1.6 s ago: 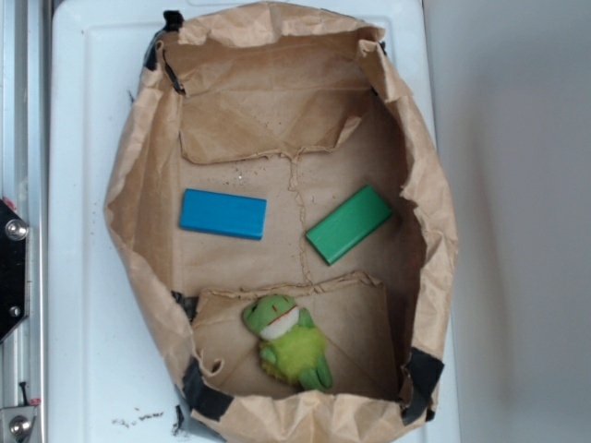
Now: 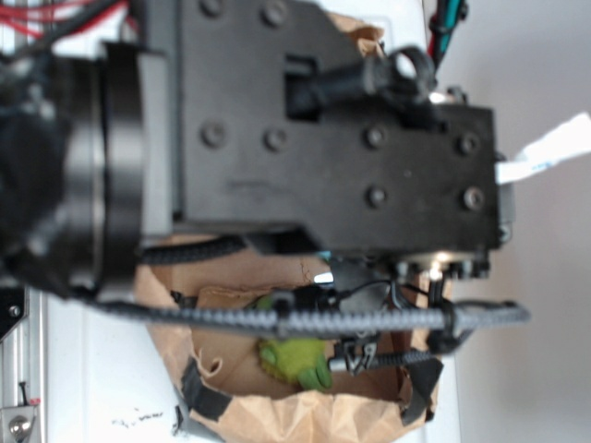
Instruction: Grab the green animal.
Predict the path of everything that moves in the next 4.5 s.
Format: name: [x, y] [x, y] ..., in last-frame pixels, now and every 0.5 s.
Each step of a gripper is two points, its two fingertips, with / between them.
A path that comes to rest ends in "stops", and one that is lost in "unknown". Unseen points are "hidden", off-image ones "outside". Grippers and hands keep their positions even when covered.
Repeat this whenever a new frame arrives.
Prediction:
green plush frog: [288, 341] [288, 341] [288, 341] [288, 341] hidden hidden hidden hidden [404, 231] [308, 197]
black robot gripper: [365, 318]/[365, 189] [307, 303]/[338, 197] [270, 314]/[312, 226] [250, 333]/[294, 259] [278, 361]/[308, 287] [298, 376]/[314, 316] [312, 365]/[328, 321] [336, 343]/[356, 301] [379, 257]/[404, 214] [291, 235]/[314, 185]

